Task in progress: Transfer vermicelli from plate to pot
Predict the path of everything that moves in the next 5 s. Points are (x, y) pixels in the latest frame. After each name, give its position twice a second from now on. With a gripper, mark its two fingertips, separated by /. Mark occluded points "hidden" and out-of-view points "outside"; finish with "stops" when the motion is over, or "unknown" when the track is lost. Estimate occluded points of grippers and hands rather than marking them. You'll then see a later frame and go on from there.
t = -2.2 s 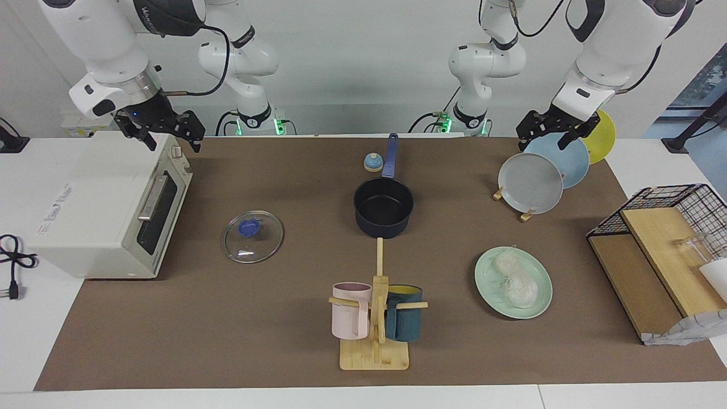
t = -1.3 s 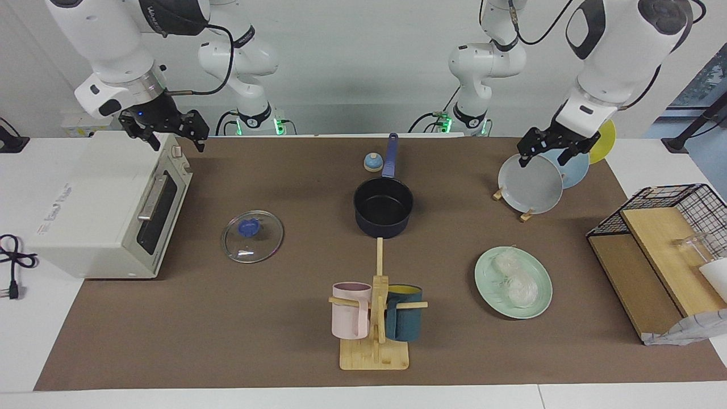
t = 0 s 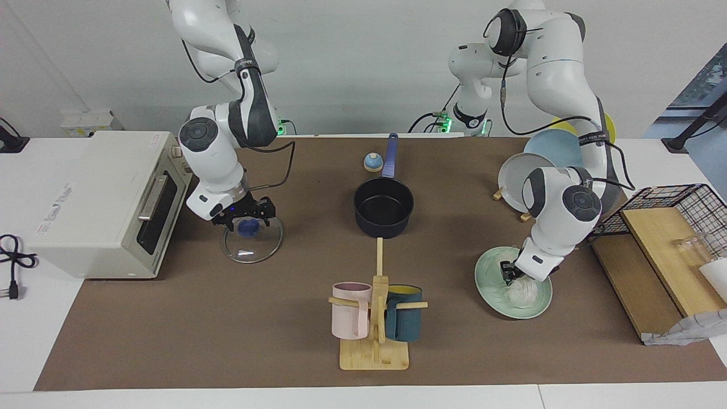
white vermicelli bundle: (517, 282) (507, 249) (441, 175) (388, 183) (381, 199) (381, 209) stops
glass lid with blue knob: (252, 236) (252, 236) (252, 236) (252, 236) (253, 235) (256, 233) (268, 229) (294, 218) (355, 205) (380, 201) (383, 201)
robot's left gripper: (509, 284)/(526, 283) (507, 257)/(515, 256) (435, 167)/(444, 166) (374, 177)/(381, 176) (374, 198)/(381, 197) (372, 209)/(379, 208) (374, 212)/(390, 211) (417, 199)/(449, 194) (502, 162)/(539, 160) (500, 157)/(537, 155) (511, 156)/(547, 153)
robot's right gripper: (234, 229)/(267, 225) (235, 232)/(266, 227) (236, 231)/(267, 225) (236, 232)/(262, 226) (239, 232)/(260, 227) (243, 227)/(265, 222) (251, 224)/(274, 219) (277, 210)/(301, 207) (349, 193)/(372, 193) (370, 194)/(392, 194) (374, 193)/(396, 193)

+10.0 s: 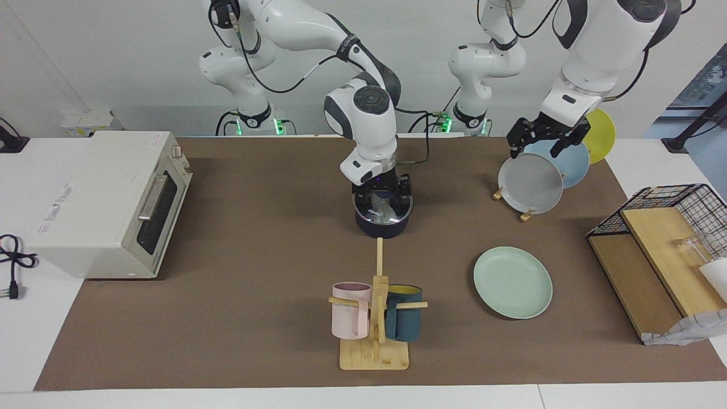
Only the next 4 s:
robot's right gripper: (367, 202)/(399, 203) (372, 202)/(403, 203) (368, 200)/(399, 201) (297, 197)/(332, 197) (214, 152)/(255, 151) (183, 154)/(224, 153) (179, 156)/(220, 155) (168, 156)/(209, 156) (169, 156)/(210, 156)

